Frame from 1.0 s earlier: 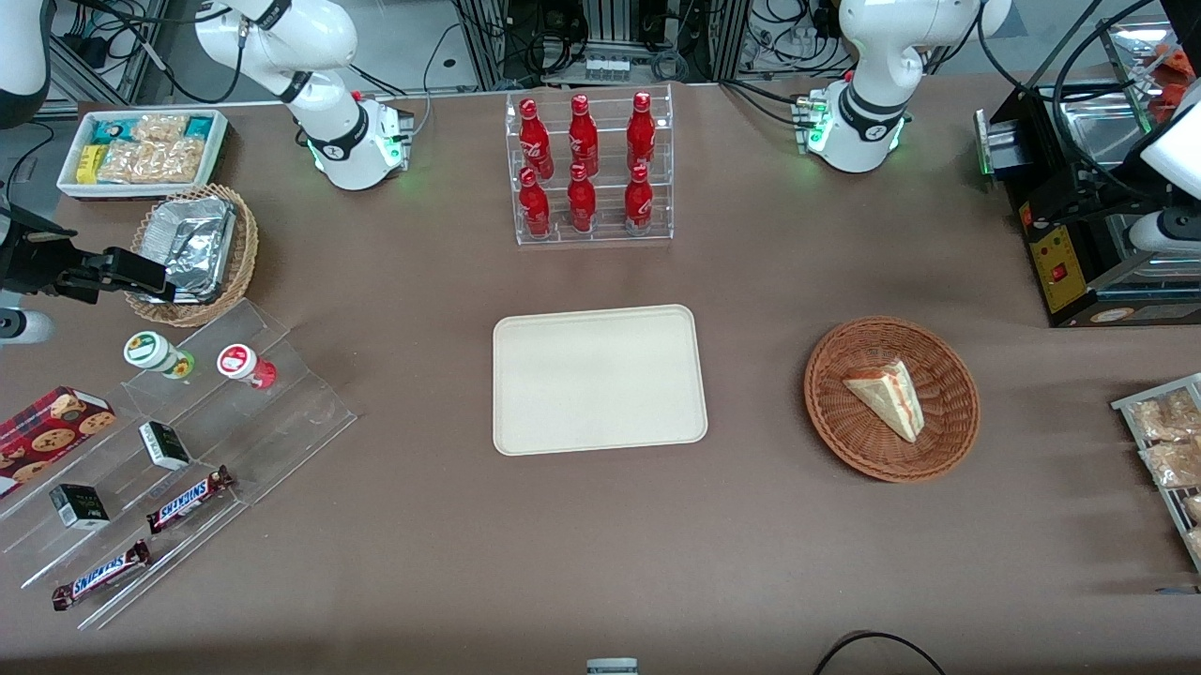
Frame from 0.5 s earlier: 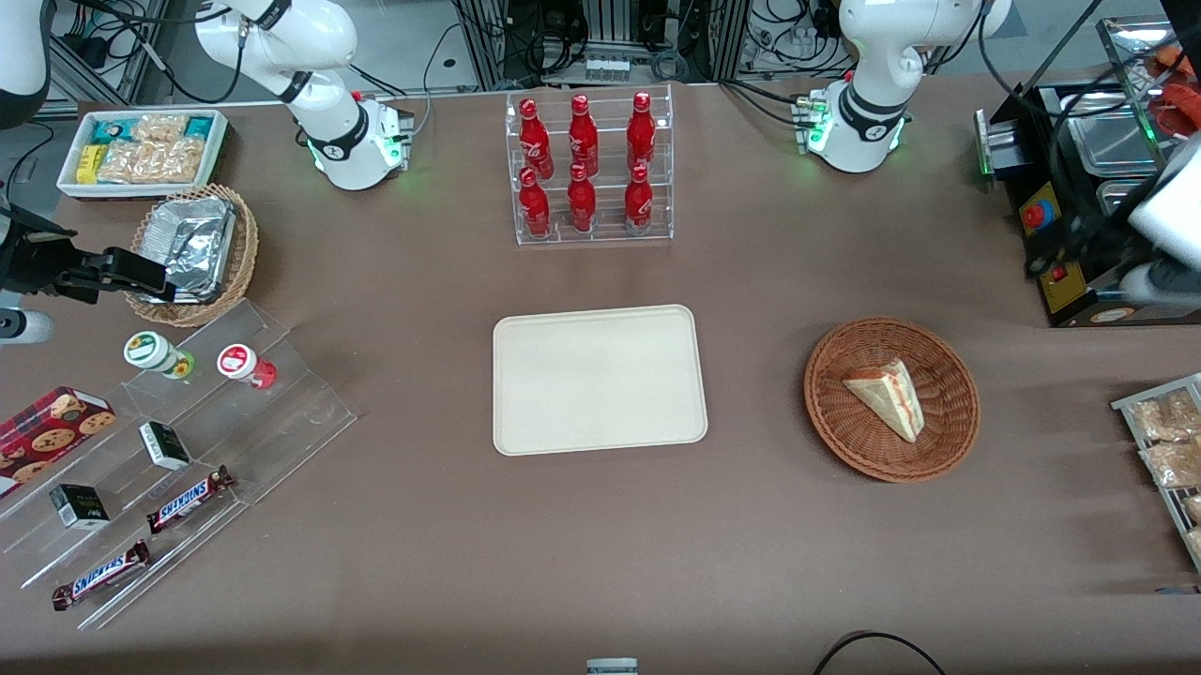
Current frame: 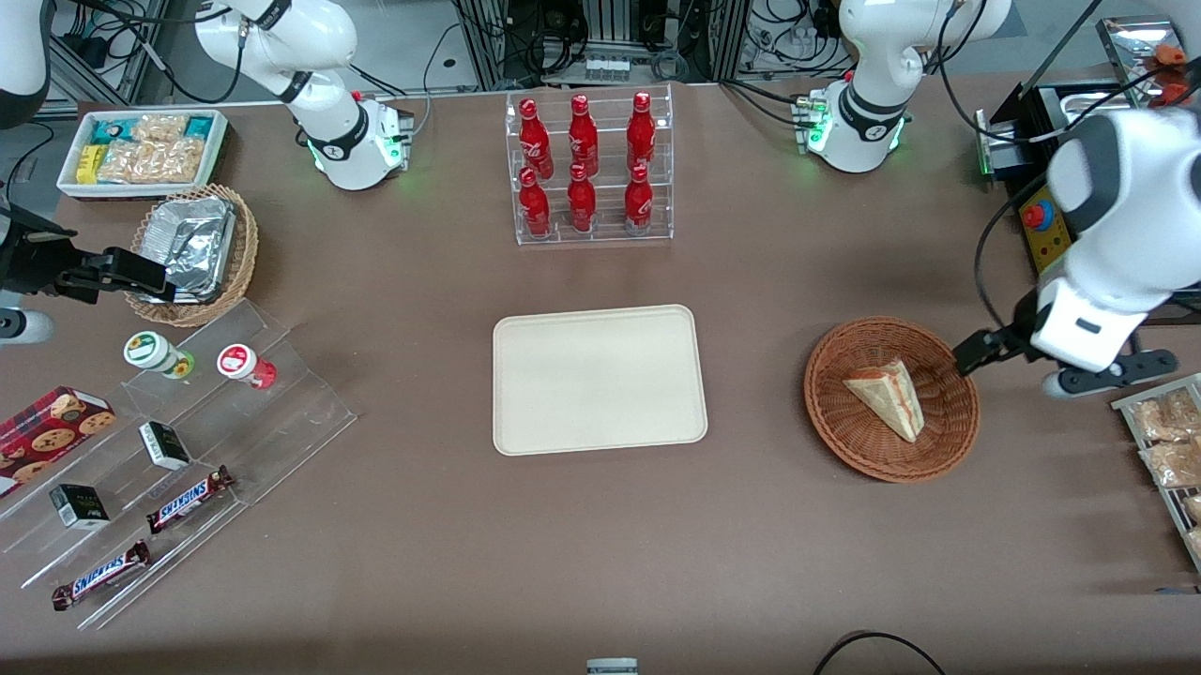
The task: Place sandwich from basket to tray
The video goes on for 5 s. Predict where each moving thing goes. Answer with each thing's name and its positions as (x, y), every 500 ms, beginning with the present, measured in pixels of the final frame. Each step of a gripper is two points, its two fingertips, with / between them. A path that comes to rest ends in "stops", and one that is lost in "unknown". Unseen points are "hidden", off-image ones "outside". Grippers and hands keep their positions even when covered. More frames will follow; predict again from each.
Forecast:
triangular sandwich: (889, 398) (889, 398) (889, 398) (889, 398) (889, 398) (889, 399) (891, 394) (838, 384) (717, 376) (630, 376) (599, 377)
gripper: (962, 370)/(1023, 356) (920, 399)/(959, 365) (898, 405)/(931, 370) (892, 402)/(923, 366) (880, 403)/(911, 370) (869, 403)/(896, 374) (880, 389)/(892, 377) (858, 370)/(867, 364) (698, 345)/(709, 342) (617, 354)/(627, 353) (593, 354)/(603, 354)

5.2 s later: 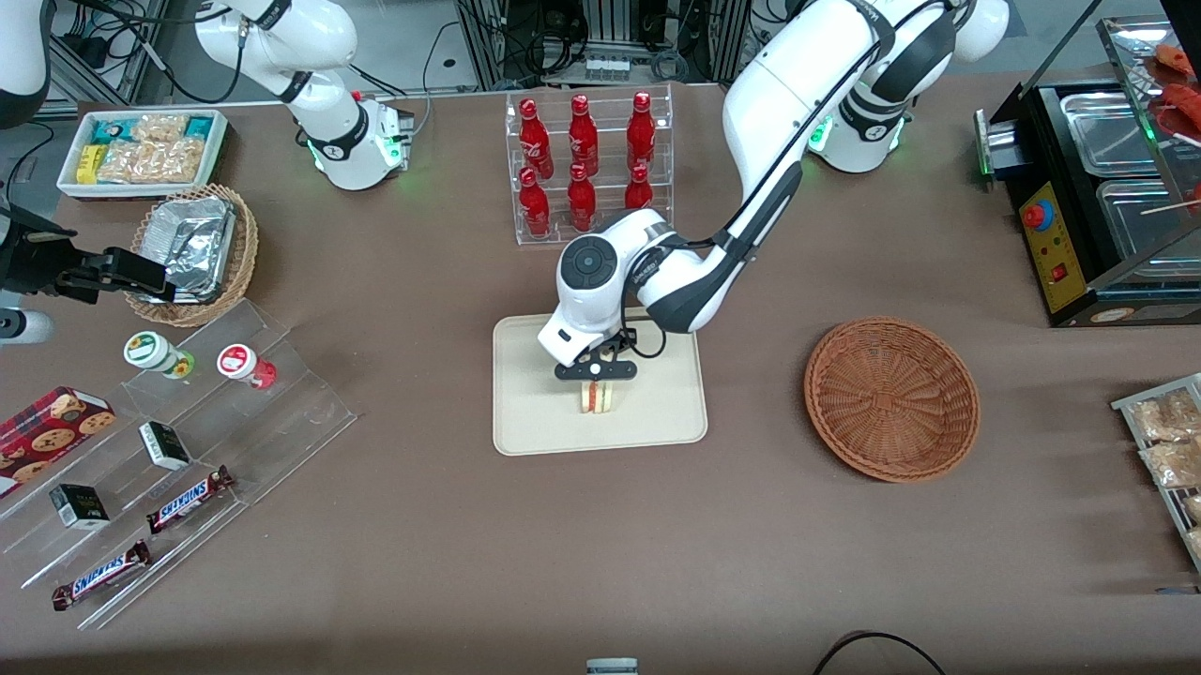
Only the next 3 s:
gripper: (593, 356)/(603, 355) (582, 361)/(613, 359) (592, 360)/(648, 348) (749, 324)/(816, 303) (868, 273)/(942, 264) (960, 249)/(1036, 249) (1013, 258)/(1092, 256)

